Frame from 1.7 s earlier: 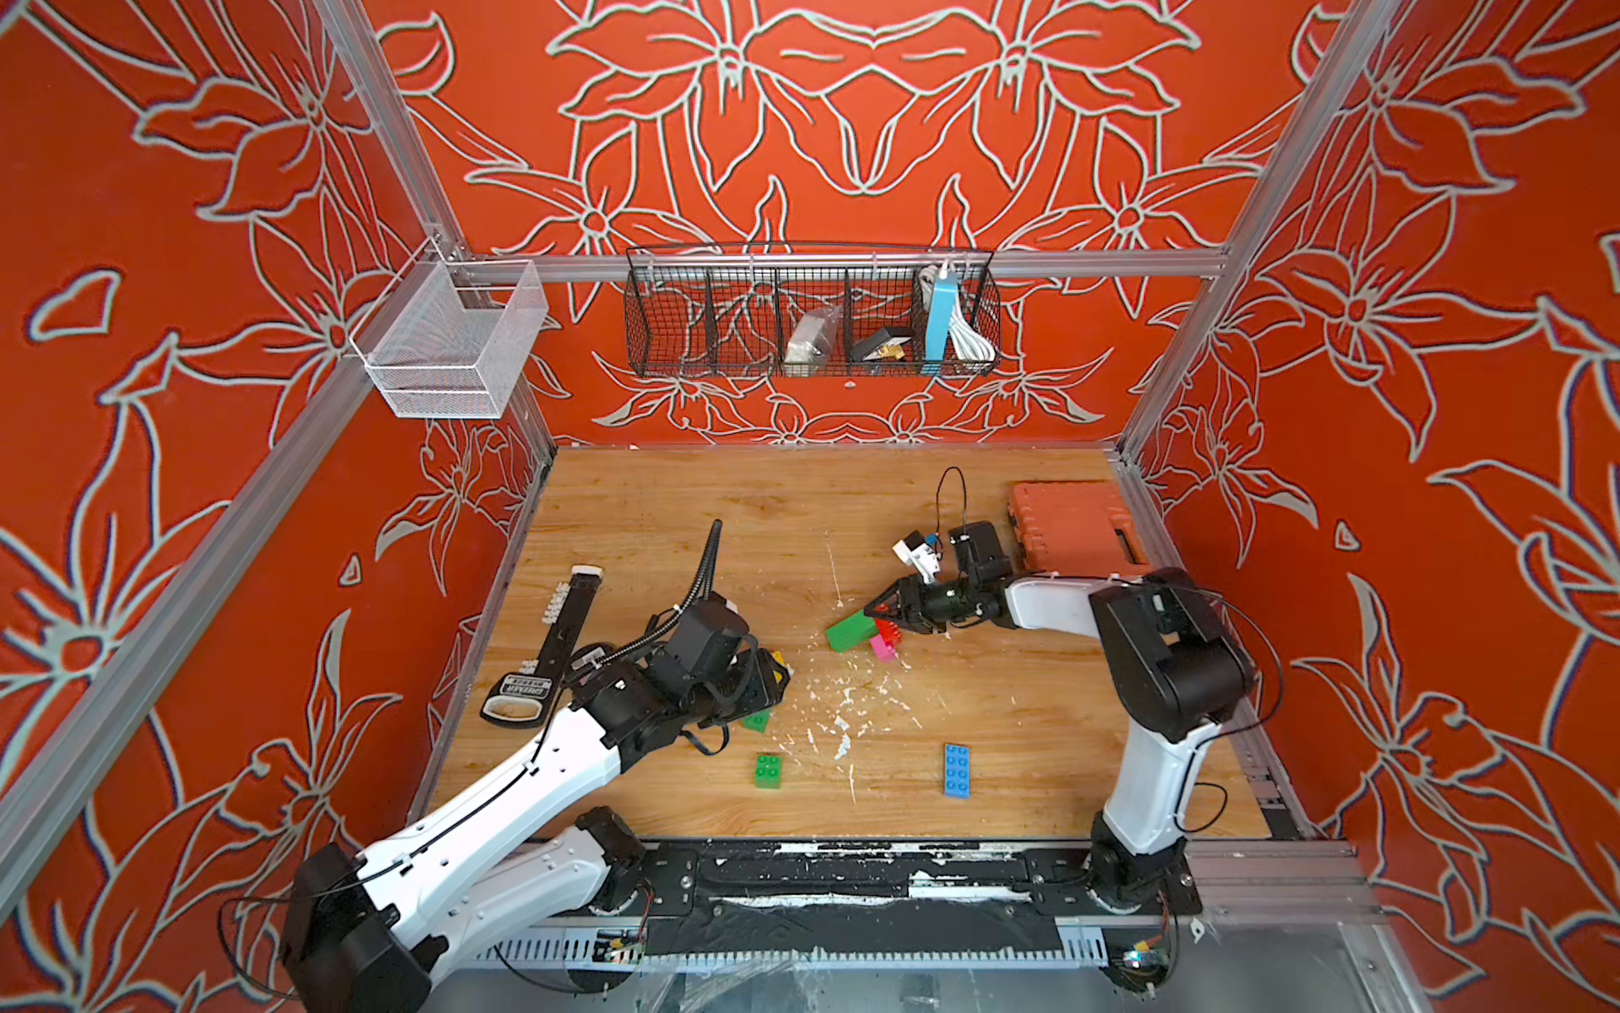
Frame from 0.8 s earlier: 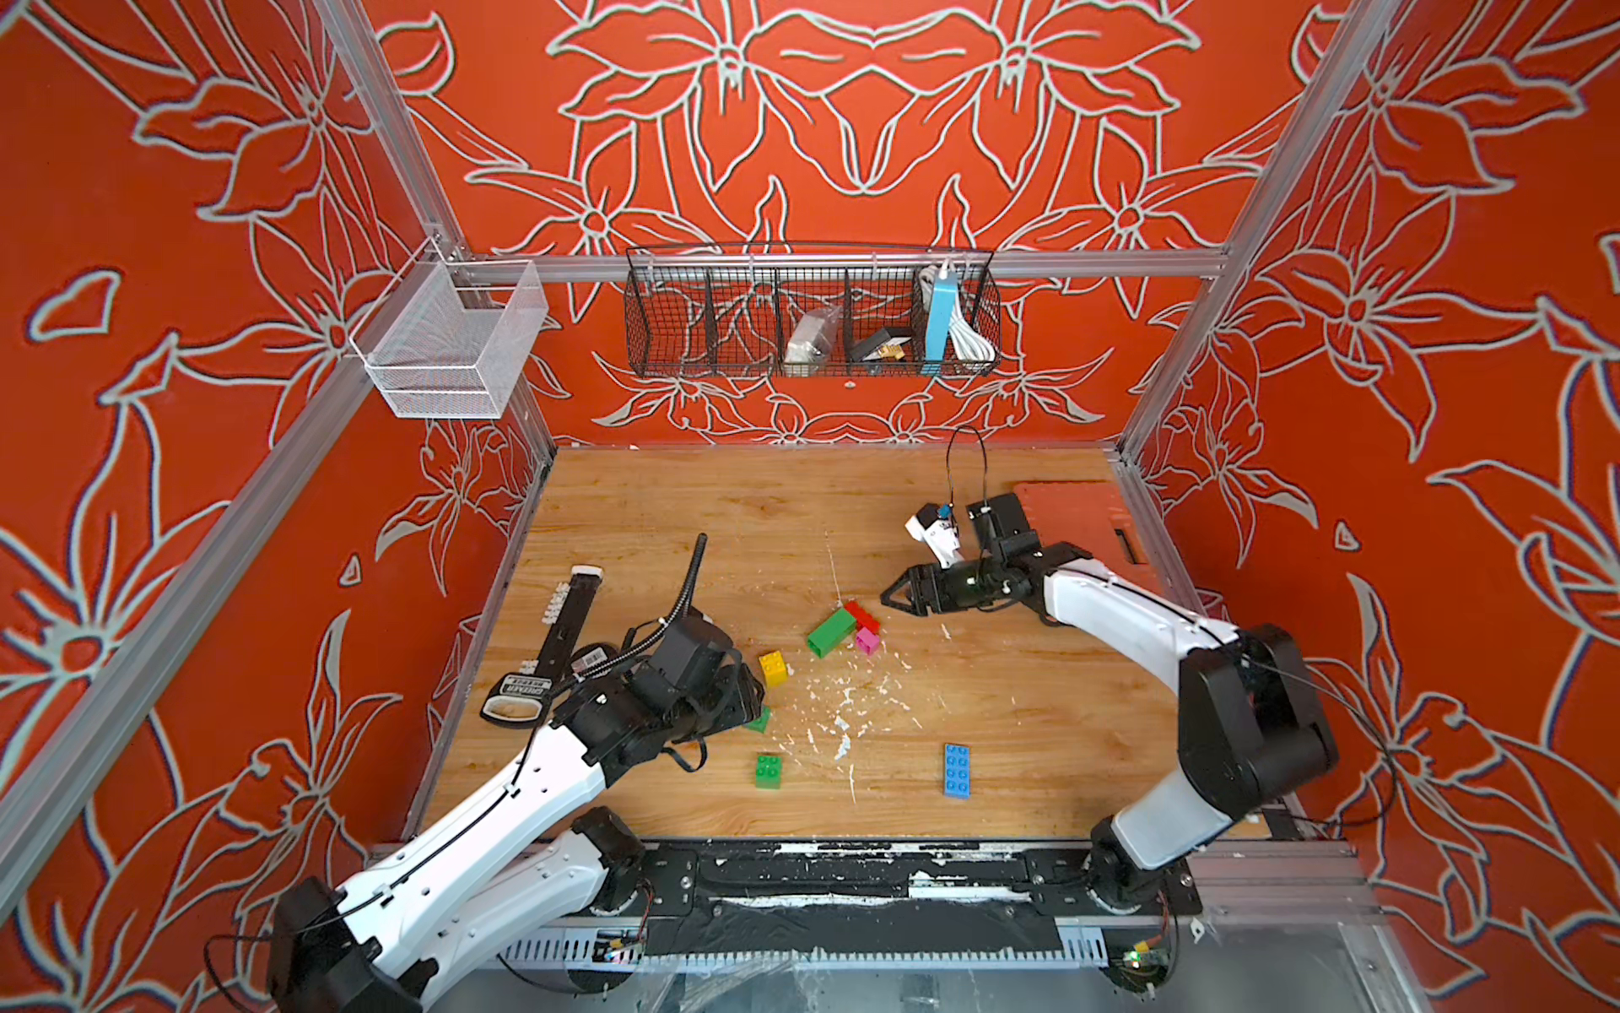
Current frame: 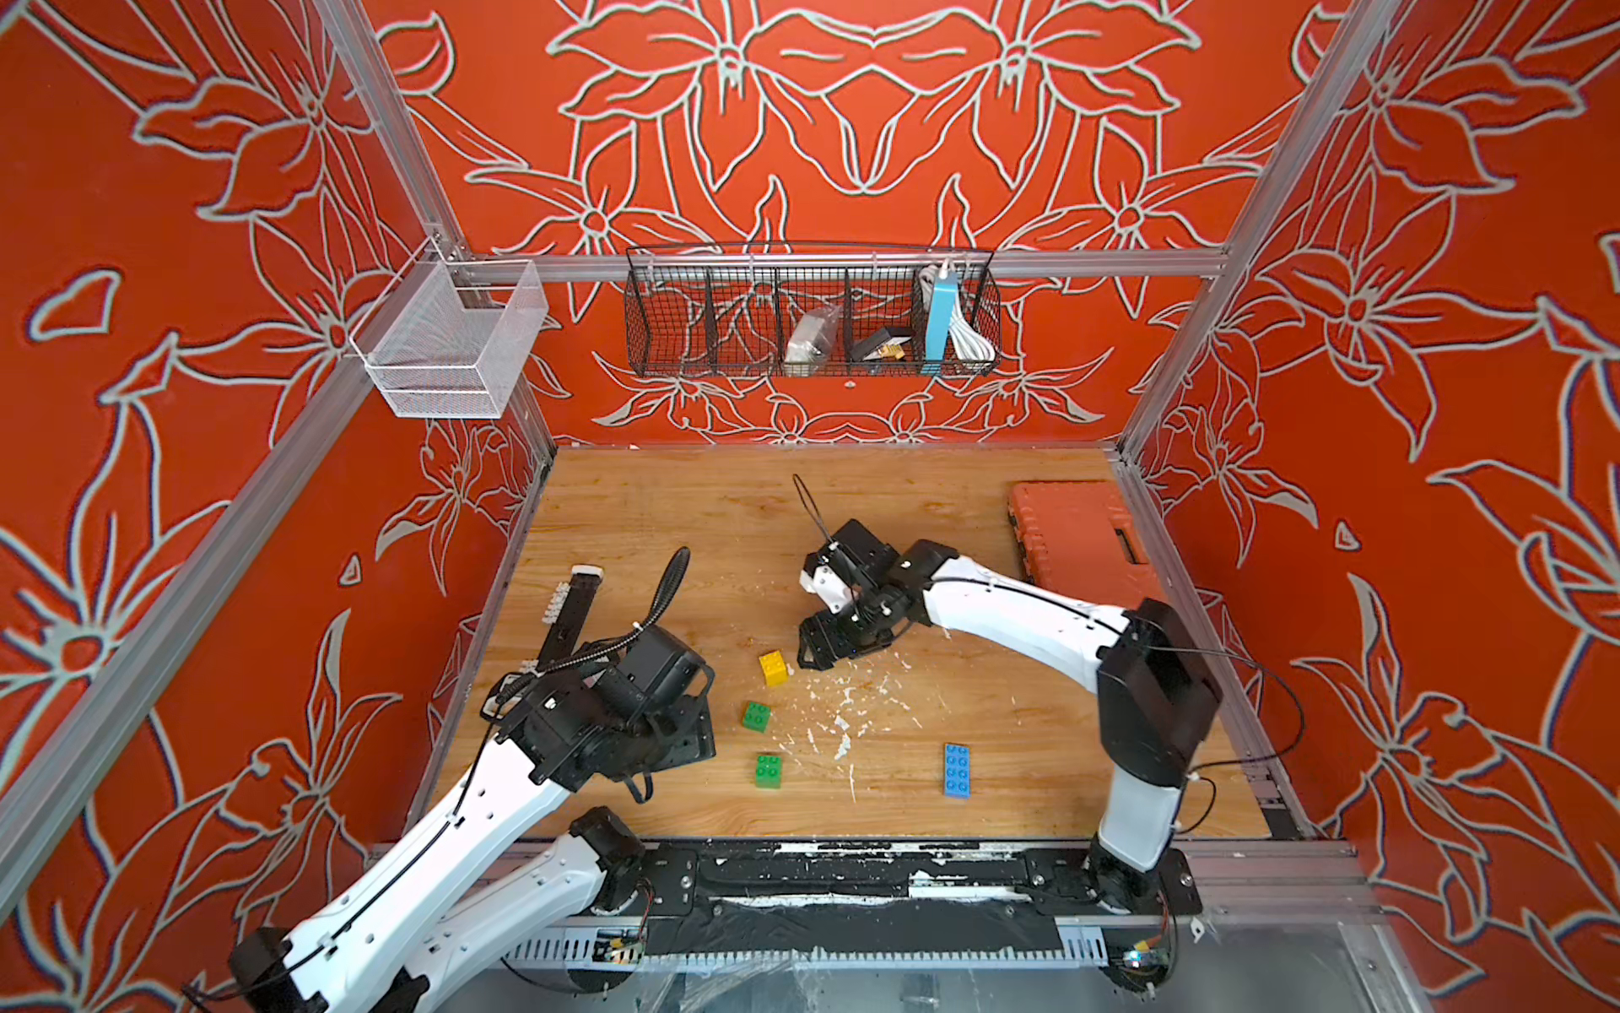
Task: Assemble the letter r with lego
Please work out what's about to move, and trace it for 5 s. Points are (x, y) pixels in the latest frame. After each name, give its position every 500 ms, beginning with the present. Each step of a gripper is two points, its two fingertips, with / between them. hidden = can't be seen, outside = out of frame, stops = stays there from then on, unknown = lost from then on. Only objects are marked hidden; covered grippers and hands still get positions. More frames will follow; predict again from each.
yellow square brick: (775, 666) (775, 666) (776, 667) (780, 667) (793, 676) (797, 704) hidden hidden hidden hidden hidden
robot's left gripper: (654, 749)/(710, 734) (637, 775)/(692, 760) (642, 777)/(698, 765) (643, 776)/(699, 764) (644, 776)/(700, 764) (633, 790)/(684, 782) (612, 809)/(661, 805) stops
robot's right gripper: (799, 664)/(837, 651) (765, 675)/(803, 658) (763, 673)/(797, 659) (767, 663)/(785, 656) (778, 672)/(795, 663) (785, 709)/(794, 691) (759, 772)/(764, 749) stops

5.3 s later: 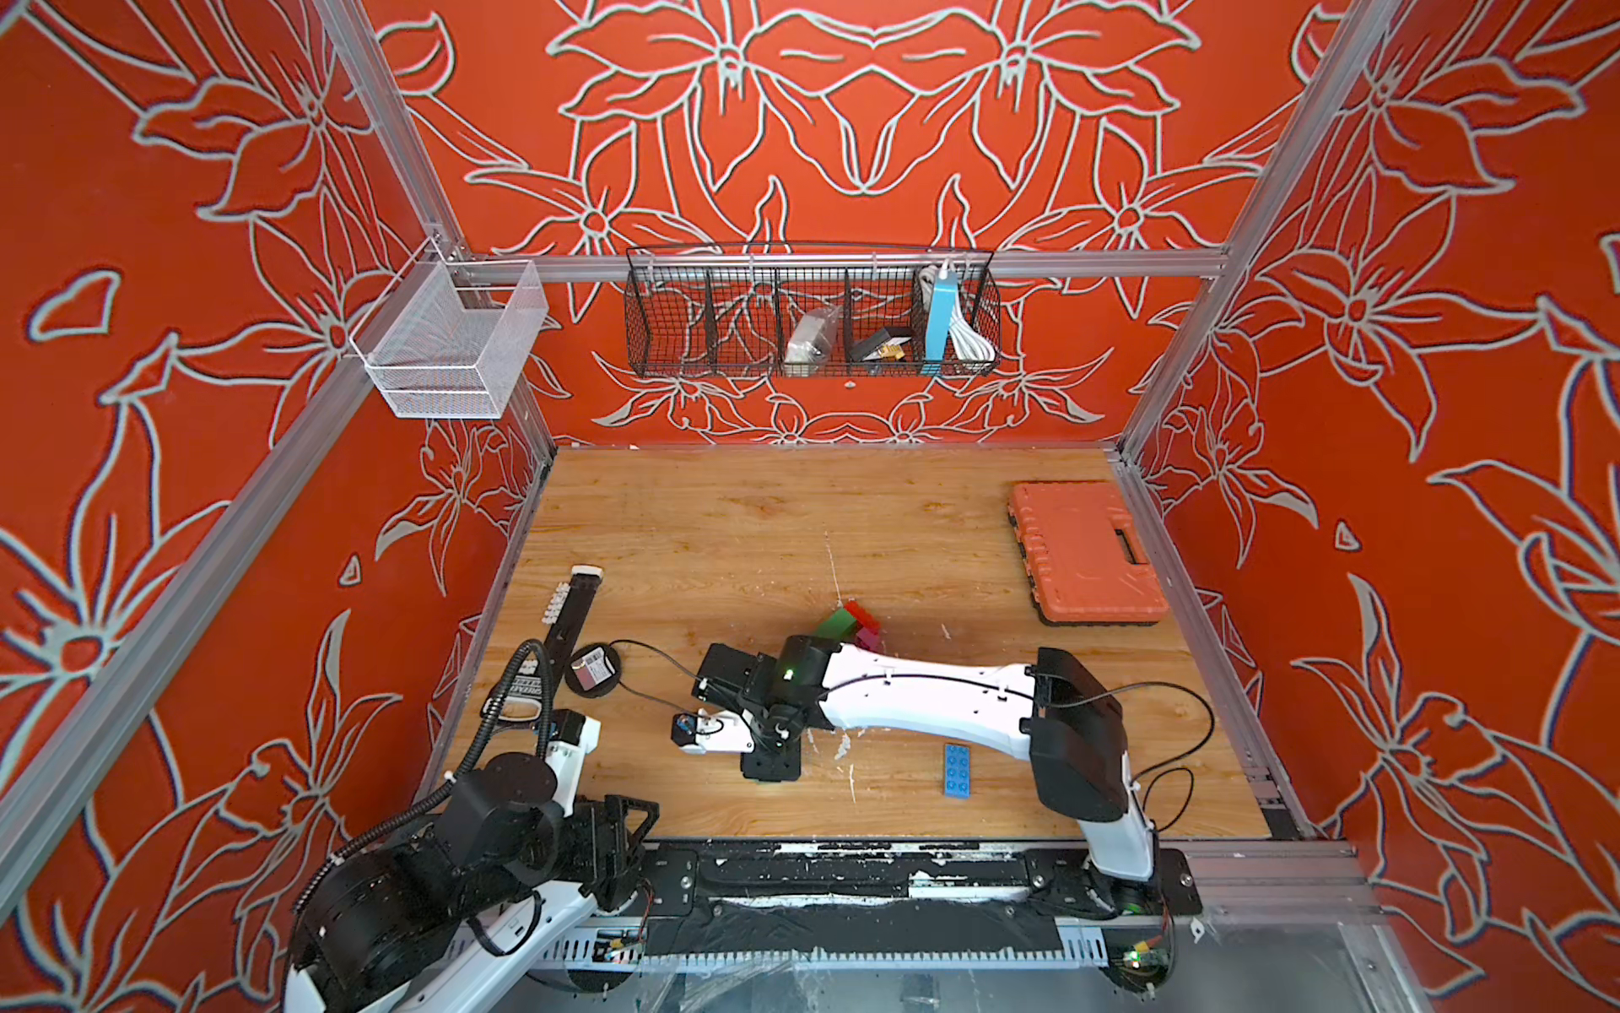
small green square brick: hidden hidden (755, 773) (758, 768) (801, 736) (825, 712) stops
long blue brick: (954, 770) (954, 770) (954, 770) (954, 770) (954, 770) (954, 770) (954, 770) (954, 770) (954, 770) (956, 770) (949, 727)
robot's left gripper: (613, 812)/(659, 812) (614, 811)/(659, 812) (614, 811)/(659, 812) (614, 811)/(659, 811) (618, 809)/(667, 807) (637, 797)/(689, 794) (630, 792)/(686, 788) (630, 788)/(699, 783) (654, 780)/(721, 779) stops
robot's right gripper: (758, 772)/(759, 748) (756, 774)/(756, 750) (744, 784)/(744, 760) (743, 774)/(745, 751) (804, 727)/(810, 706) (822, 703)/(829, 684) (840, 724)/(857, 685) (886, 702)/(936, 666) (949, 769)/(1000, 768) (940, 765)/(983, 768) (959, 769)/(980, 768)

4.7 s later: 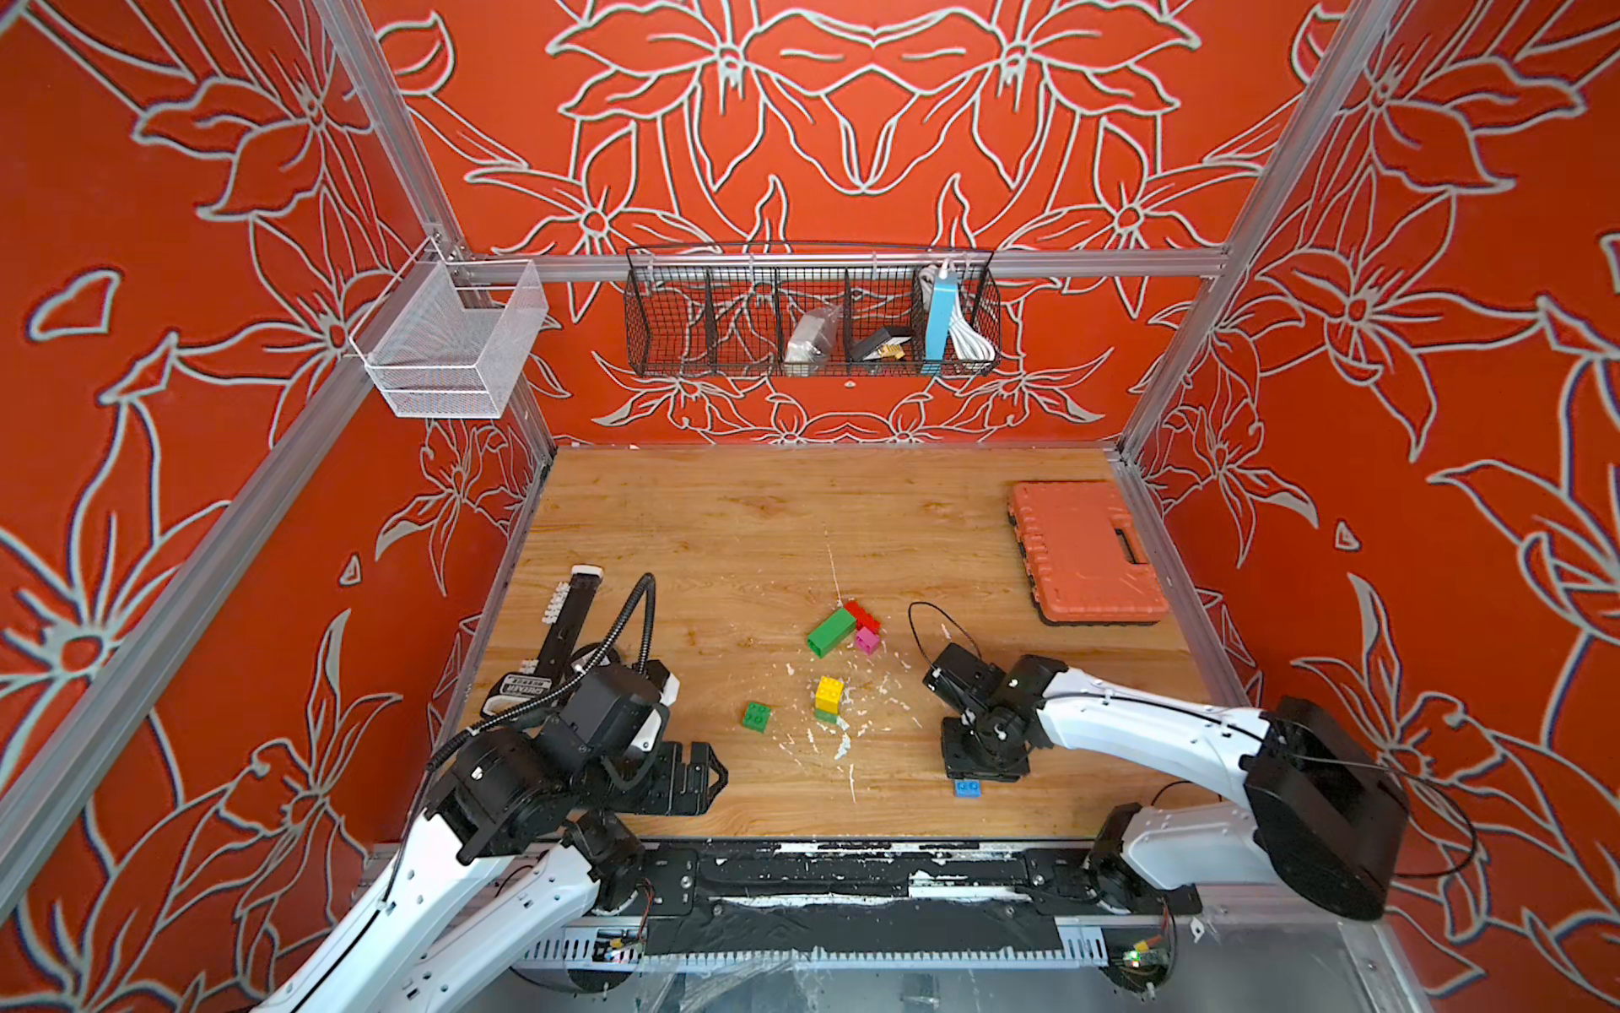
long blue brick: (967, 770) (937, 698) (802, 664) (743, 707) hidden hidden hidden hidden (759, 679) (757, 676) hidden
robot's left gripper: (659, 781)/(726, 780) (661, 780)/(728, 780) (641, 784)/(707, 781) (609, 807)/(675, 801) stops
robot's right gripper: (950, 768)/(981, 770) (946, 724)/(966, 721) (788, 645)/(802, 633) (736, 729)/(742, 710) (727, 723)/(731, 703) (733, 722)/(736, 702) (733, 703)/(737, 683) (748, 668)/(760, 652) (746, 680)/(761, 668) (733, 683)/(748, 671) (719, 700)/(732, 686)

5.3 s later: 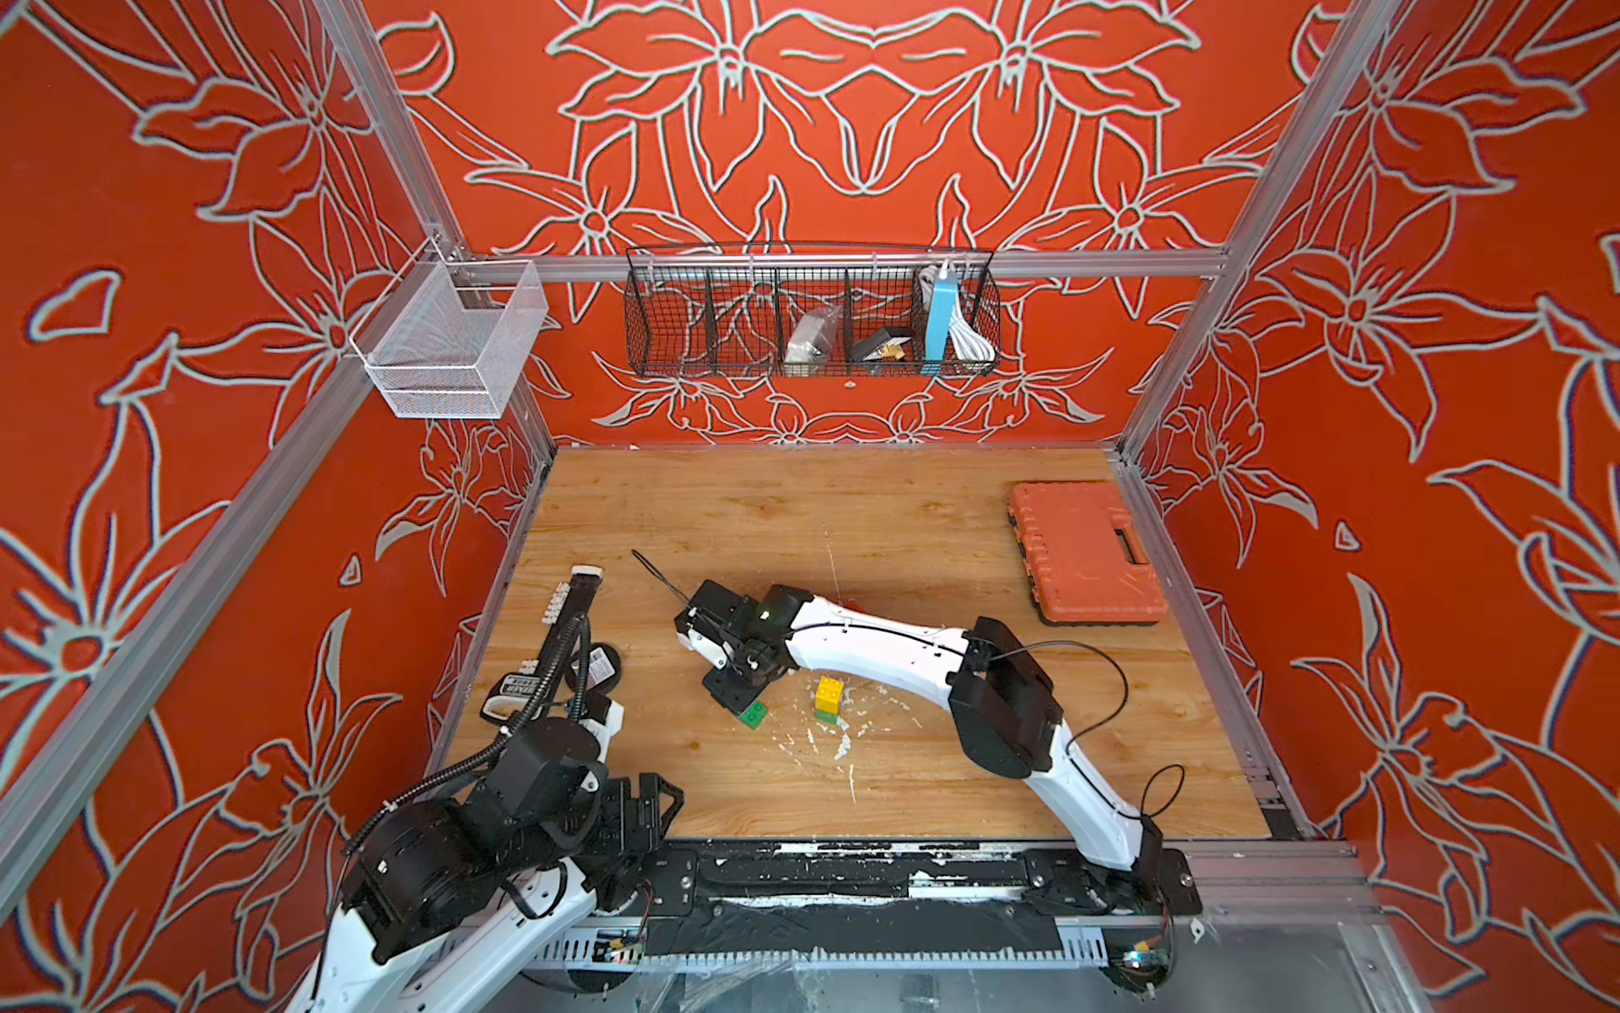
long blue brick: hidden hidden hidden hidden hidden hidden hidden hidden (827, 631) (854, 666) (833, 681)
robot's left gripper: (616, 803)/(682, 798) (616, 803)/(682, 798) (616, 803)/(682, 798) (616, 803)/(681, 798) (616, 803)/(681, 799) (615, 803)/(680, 799) (615, 803)/(680, 800) (618, 804)/(687, 796) (660, 759)/(724, 746) (740, 704)/(787, 686) (778, 693)/(787, 686)
robot's right gripper: (721, 702)/(735, 687) (728, 704)/(741, 689) (731, 703)/(743, 688) (729, 697)/(743, 684) (729, 694)/(745, 683) (743, 681)/(760, 673) (742, 669)/(759, 662) (774, 674)/(790, 661) (821, 622)/(835, 606) (856, 682)/(866, 662) (842, 696)/(851, 677)

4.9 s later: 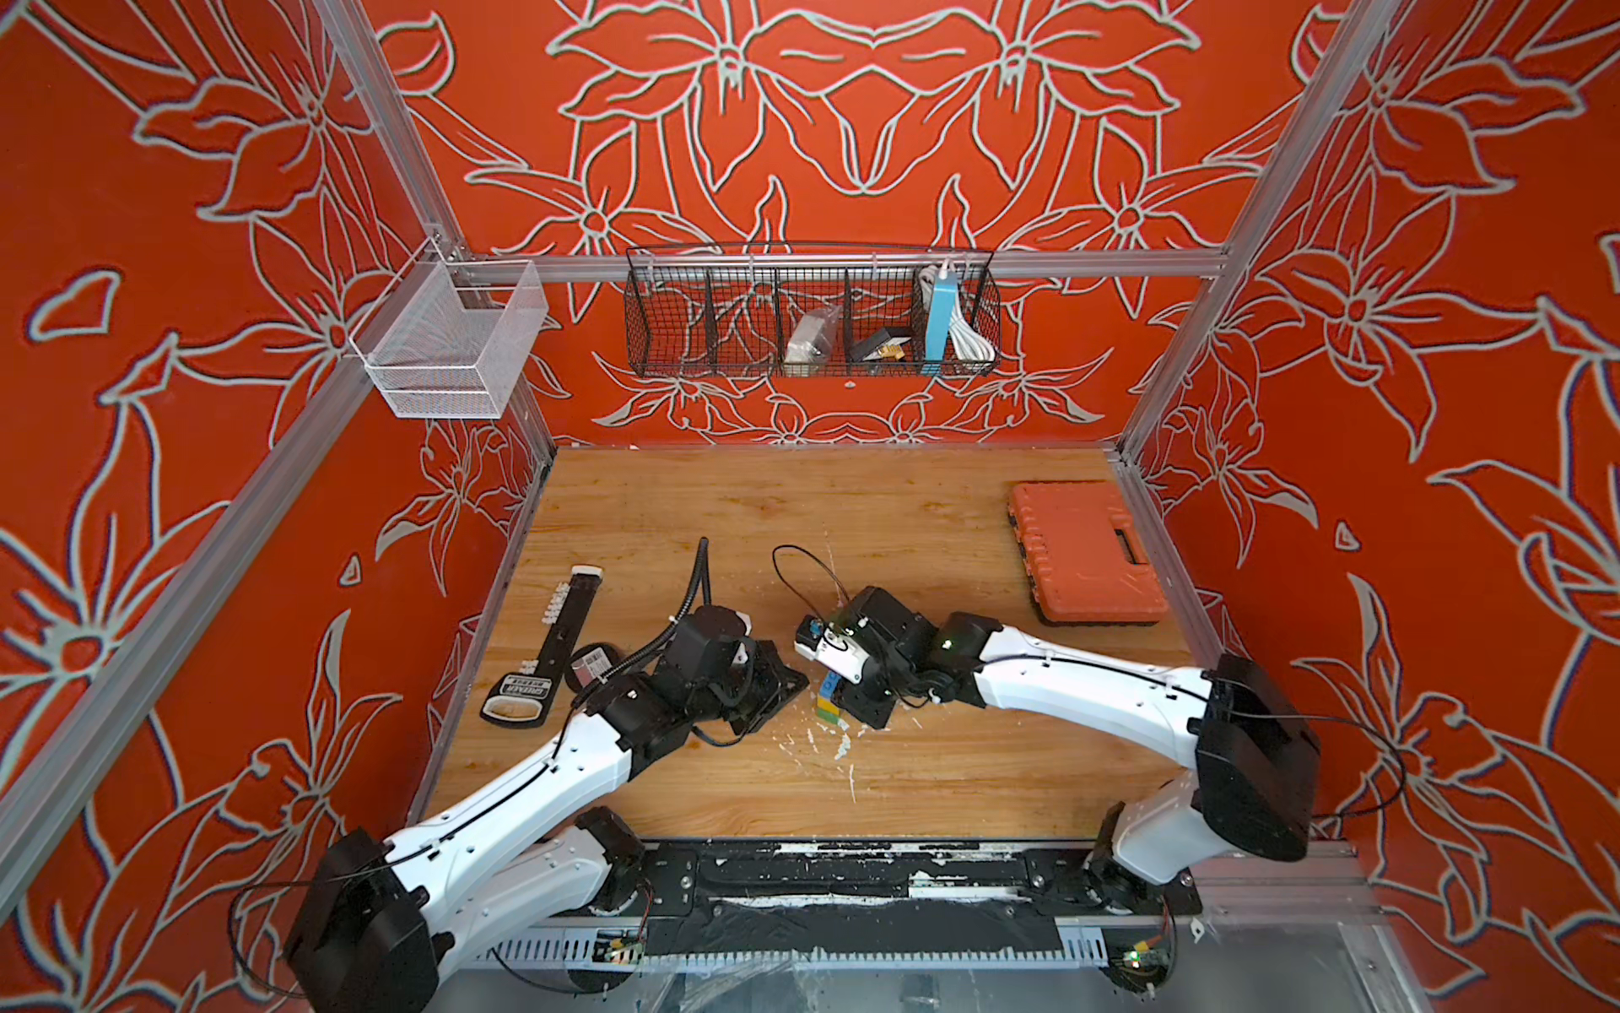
robot's left gripper: (777, 696)/(786, 689) (789, 691)/(797, 683) (804, 683)/(806, 681) (814, 683)/(815, 682) (818, 685)/(819, 684) stops

